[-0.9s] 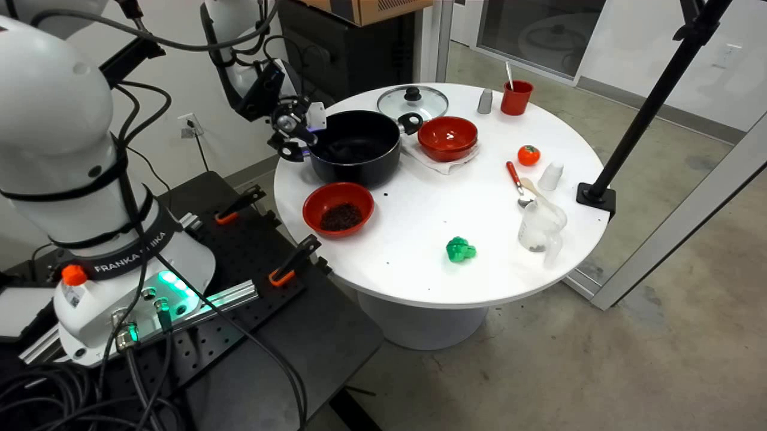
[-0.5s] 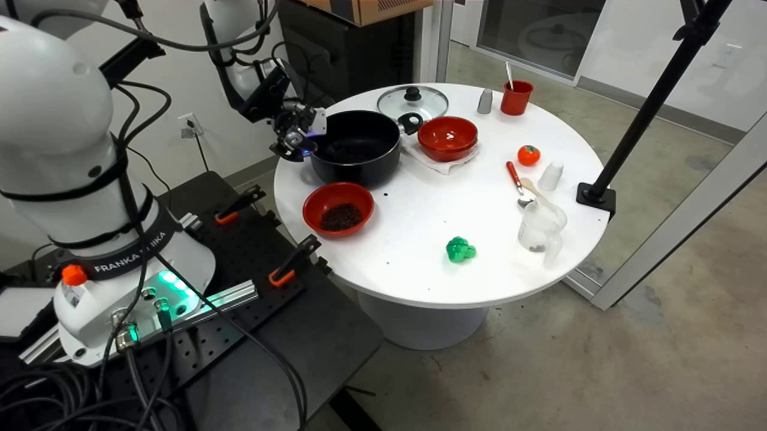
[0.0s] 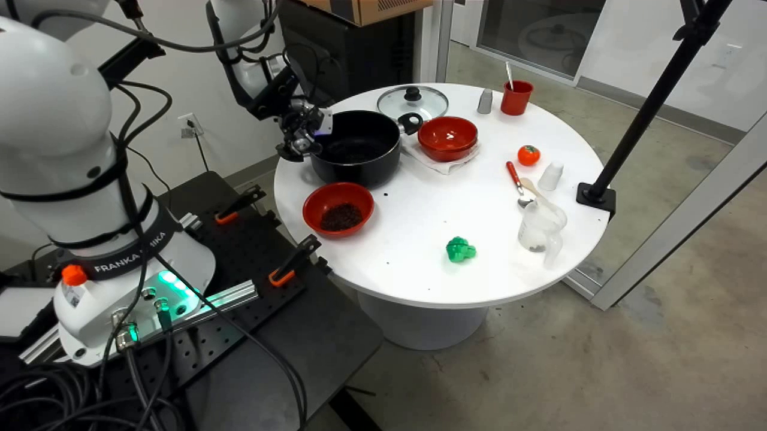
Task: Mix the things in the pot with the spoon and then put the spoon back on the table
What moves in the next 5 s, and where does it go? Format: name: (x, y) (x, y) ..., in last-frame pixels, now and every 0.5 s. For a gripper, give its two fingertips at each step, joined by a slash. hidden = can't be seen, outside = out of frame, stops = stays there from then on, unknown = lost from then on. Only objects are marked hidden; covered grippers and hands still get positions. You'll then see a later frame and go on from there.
black serving spoon: (327, 148) (338, 146) (340, 147) (342, 149) (342, 149) (334, 146) (326, 142) (331, 134) (339, 127) (343, 117) (330, 103)
gripper: (311, 140)/(301, 150) (326, 136)/(315, 146) (337, 134)/(326, 144) (345, 138)/(334, 148) (327, 139)/(315, 149) (308, 136)/(297, 147) (305, 127)/(295, 138) (310, 119)/(300, 130) (321, 121)/(312, 132) (319, 115)/(315, 129) (297, 90)/(295, 107)

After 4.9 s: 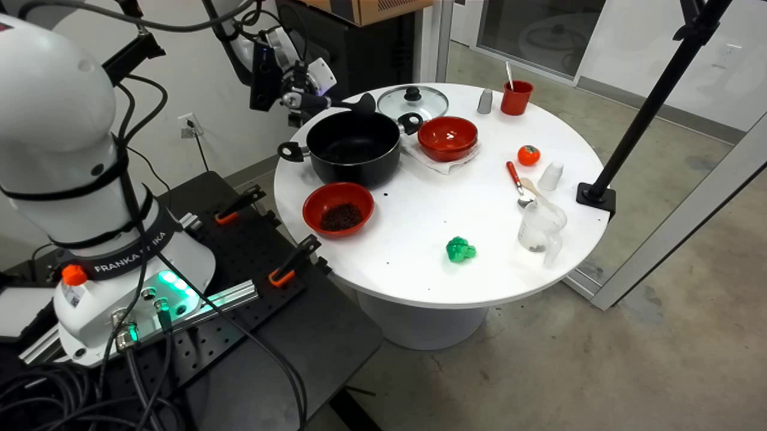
black serving spoon: (332, 103) (320, 105) (331, 96) (363, 85) (426, 115) (445, 164) (431, 182) (429, 191) (432, 198) (434, 204) (434, 205)
gripper: (300, 92)/(298, 109) (283, 86)/(280, 104) (294, 93)/(290, 110) (330, 94)/(323, 108) (408, 158)/(396, 162) (422, 213)/(409, 211) (407, 229)/(395, 225) (403, 237)/(392, 233) (407, 245)/(396, 240) (418, 248)/(398, 238) (433, 238)/(400, 224)

